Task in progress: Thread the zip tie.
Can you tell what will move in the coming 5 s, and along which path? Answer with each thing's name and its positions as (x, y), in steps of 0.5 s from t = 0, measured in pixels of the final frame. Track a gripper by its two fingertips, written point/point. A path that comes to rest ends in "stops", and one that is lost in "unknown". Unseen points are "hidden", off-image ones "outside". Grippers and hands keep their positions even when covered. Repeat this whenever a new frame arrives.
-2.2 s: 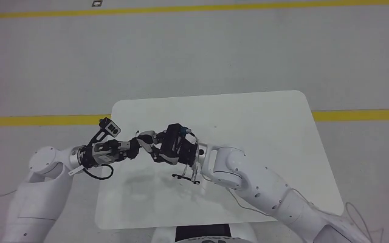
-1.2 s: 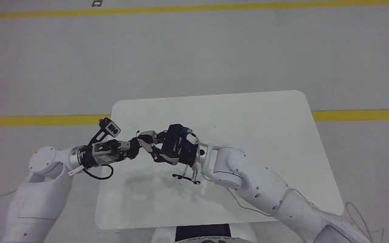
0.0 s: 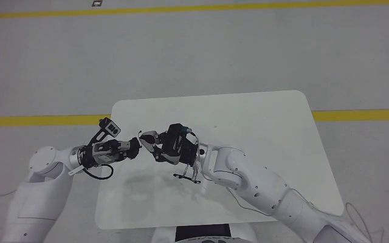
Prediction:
black zip tie: (139, 139) (139, 140) (138, 141) (138, 141) (138, 142) (140, 142) (140, 142) (143, 139) (142, 137) (141, 135) (140, 130)
left gripper: (139, 145)/(139, 148) (139, 145)/(139, 148) (139, 145)/(139, 148) (139, 145)/(139, 148) (139, 145)/(139, 148) (139, 145)/(139, 148) (139, 145)/(139, 148) (140, 145)/(139, 148) (141, 143)/(140, 146) (141, 142)/(140, 145) (141, 136)/(140, 139)
right gripper: (139, 137)/(139, 139) (139, 138)/(139, 140) (138, 140)/(138, 142) (138, 140)/(138, 142) (138, 141)/(138, 142) (140, 142)/(140, 144) (143, 139)/(139, 148) (160, 123)/(144, 159) (165, 119)/(148, 155) (169, 115)/(152, 151) (168, 112)/(150, 149)

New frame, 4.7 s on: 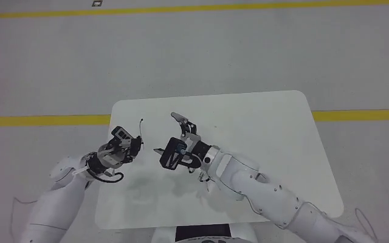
black zip tie: (141, 134) (140, 127) (139, 119) (138, 115) (138, 112) (137, 111) (137, 111) (137, 111) (139, 114) (141, 117) (144, 119)
left gripper: (142, 141)/(140, 144) (141, 133)/(140, 136) (141, 126)/(140, 129) (141, 121)/(140, 124) (141, 119)/(140, 122) stops
right gripper: (171, 113)/(153, 149) (165, 112)/(149, 149) (160, 111)/(144, 148) (155, 113)/(142, 144) (149, 118)/(141, 136) (144, 122)/(140, 129) (143, 122)/(141, 127) (143, 122)/(142, 124) (146, 121)/(145, 123) (149, 120)/(150, 122) (152, 119)/(153, 122)

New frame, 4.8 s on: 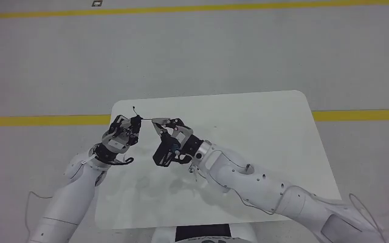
black zip tie: (143, 118) (145, 119) (147, 120) (148, 120) (149, 120) (150, 120) (151, 120) (152, 121) (152, 121) (153, 122) (153, 125)
right gripper: (151, 119)/(152, 122) (154, 119)/(154, 122) (156, 120)/(156, 122) (157, 120)/(157, 122) (158, 120)/(158, 123) (158, 121)/(158, 123) (159, 121)/(159, 123) (159, 122)/(159, 123) (160, 122)/(160, 124) (162, 122)/(162, 124) (169, 122)/(167, 126)

